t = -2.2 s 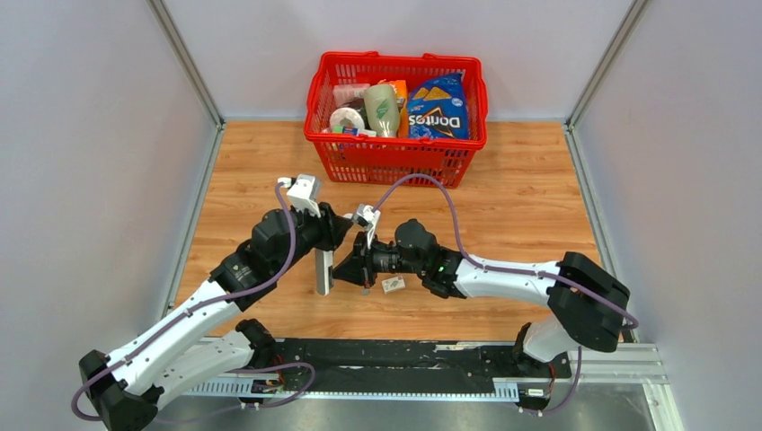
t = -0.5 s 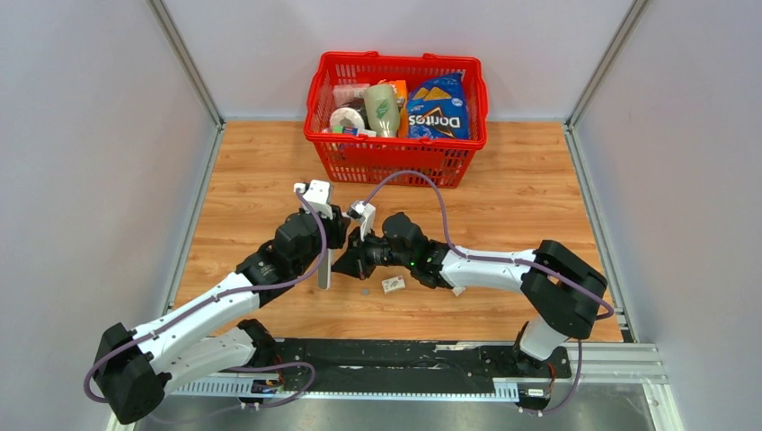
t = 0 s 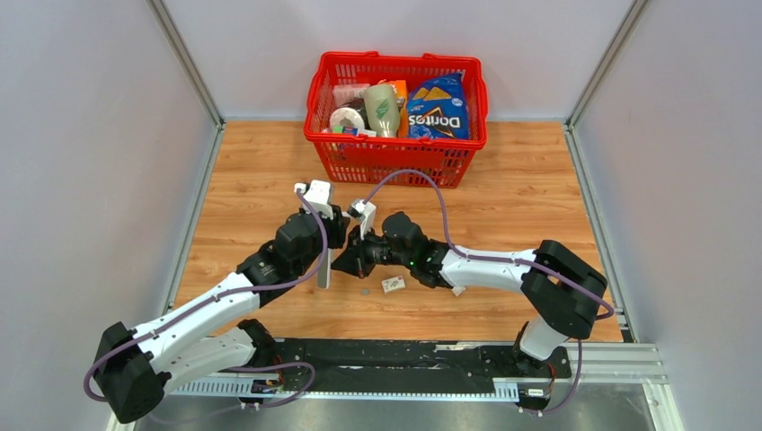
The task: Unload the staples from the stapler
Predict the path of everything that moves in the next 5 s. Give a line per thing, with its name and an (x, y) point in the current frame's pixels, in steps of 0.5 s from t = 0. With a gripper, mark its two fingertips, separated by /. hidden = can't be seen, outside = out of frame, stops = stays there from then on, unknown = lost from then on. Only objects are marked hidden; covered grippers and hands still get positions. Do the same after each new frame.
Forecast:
white stapler: (327, 251) (327, 251) (329, 250) (333, 247) (339, 242) (345, 238) (348, 238) (351, 240) (345, 219) (358, 212) (370, 223)
robot's left gripper: (339, 216)/(348, 218) (340, 217)/(349, 219) (341, 218)/(351, 221) (344, 213)/(353, 215) (343, 211)/(352, 214) (347, 208)/(355, 211) (351, 216)/(358, 220) (353, 218)/(360, 222) (348, 198)/(354, 201) (361, 199)/(365, 203) (361, 210)/(367, 214)
robot's right gripper: (330, 265)/(330, 265) (331, 263)/(331, 263) (331, 264)/(331, 264) (333, 260)/(333, 260) (350, 250)/(350, 250) (368, 256)/(368, 256) (367, 253)/(367, 253) (357, 252)/(357, 252) (339, 223)/(339, 223) (333, 185)/(333, 185) (348, 190)/(348, 190)

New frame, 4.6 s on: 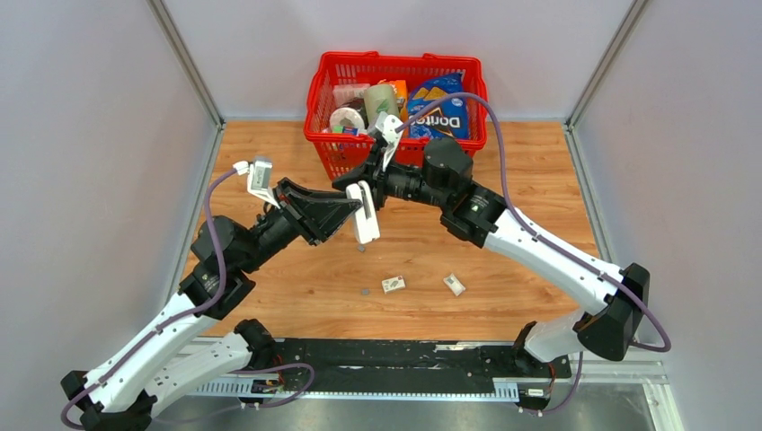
white stapler: (363, 213) (368, 225) (342, 223) (340, 237) (339, 252) (337, 260) (331, 250) (326, 239) (332, 226) stops
robot's left gripper: (361, 198)/(365, 202) (360, 218)/(366, 221) (334, 212)/(344, 214) (322, 223)/(331, 224) (333, 242)/(342, 243) (338, 255)/(346, 256) (336, 250)/(344, 251) (323, 226)/(332, 227) (329, 214)/(337, 214) (330, 211)/(340, 210) (323, 204)/(343, 203)
robot's right gripper: (331, 184)/(331, 184) (363, 192)/(363, 192) (401, 196)/(401, 196) (400, 205)/(400, 205) (398, 213)/(398, 213) (394, 219)/(394, 219) (393, 219)/(393, 219) (394, 219)/(394, 219) (394, 219)/(394, 218) (390, 219)/(399, 216) (389, 222)/(404, 217)

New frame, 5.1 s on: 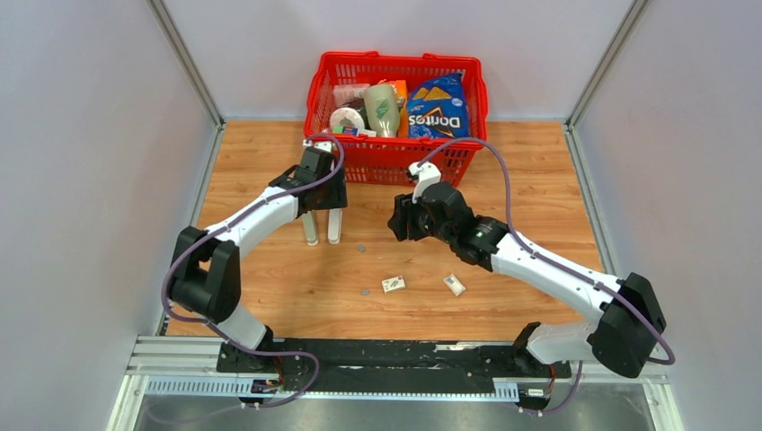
small white staple tray: (454, 285) (454, 285) (454, 285) (454, 285) hidden hidden hidden hidden hidden (420, 262) (420, 262)
robot's left gripper: (324, 203)/(344, 201) (338, 222)/(359, 224) (341, 231)/(361, 234) (341, 238)/(361, 242) (343, 240)/(363, 244) (344, 243)/(363, 247) (344, 244)/(363, 249) (344, 244)/(363, 249) (342, 239)/(361, 244) (309, 224)/(331, 230) (284, 231)/(307, 237)
robot's right gripper: (390, 223)/(406, 217) (417, 244)/(440, 239) (452, 278)/(476, 279) (451, 303)/(474, 304) (447, 300)/(467, 301) (442, 289)/(459, 288) (434, 278)/(450, 273) (417, 271)/(433, 264) (409, 263)/(429, 252) (379, 278)/(394, 261) (352, 266)/(363, 252)

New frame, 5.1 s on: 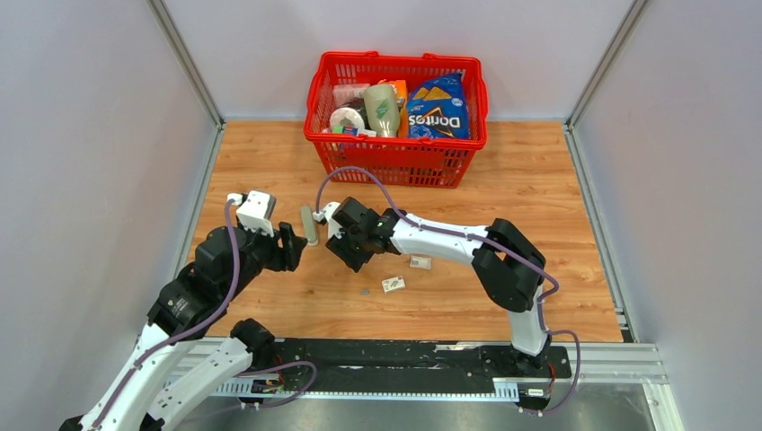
robot's right gripper: (351, 262)/(361, 249) (357, 246)/(367, 235) (359, 250)/(368, 240) (358, 251)/(365, 244) (358, 252)/(361, 249) (365, 248)/(368, 246) (395, 250)/(399, 248) (415, 260)/(419, 259) stops

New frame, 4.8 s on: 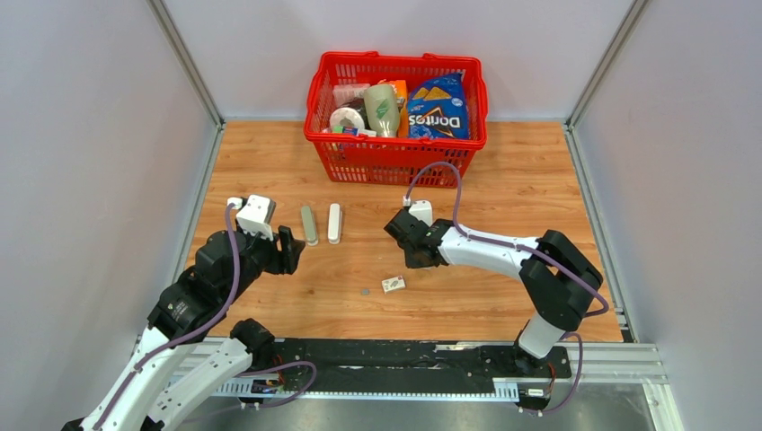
robot's right gripper: (415, 260)/(420, 260) (414, 259)/(422, 259) (405, 257)/(416, 254) (376, 290)/(387, 275) (369, 302)/(375, 282) (364, 301)/(369, 282) (363, 299)/(368, 282) (365, 299)/(368, 284) (364, 295)/(366, 287) (366, 293)/(367, 290) (370, 275)/(372, 272)

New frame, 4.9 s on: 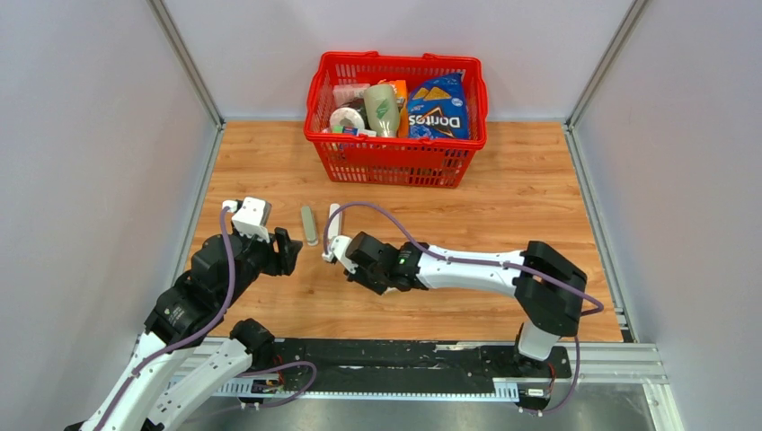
robot's right gripper: (369, 281)/(370, 279) (401, 250)/(403, 248) (426, 252)/(428, 251) (424, 257)/(426, 256) (423, 261)/(425, 261) (422, 263)/(425, 263) (423, 263)/(427, 262) (419, 256)/(423, 255) stops

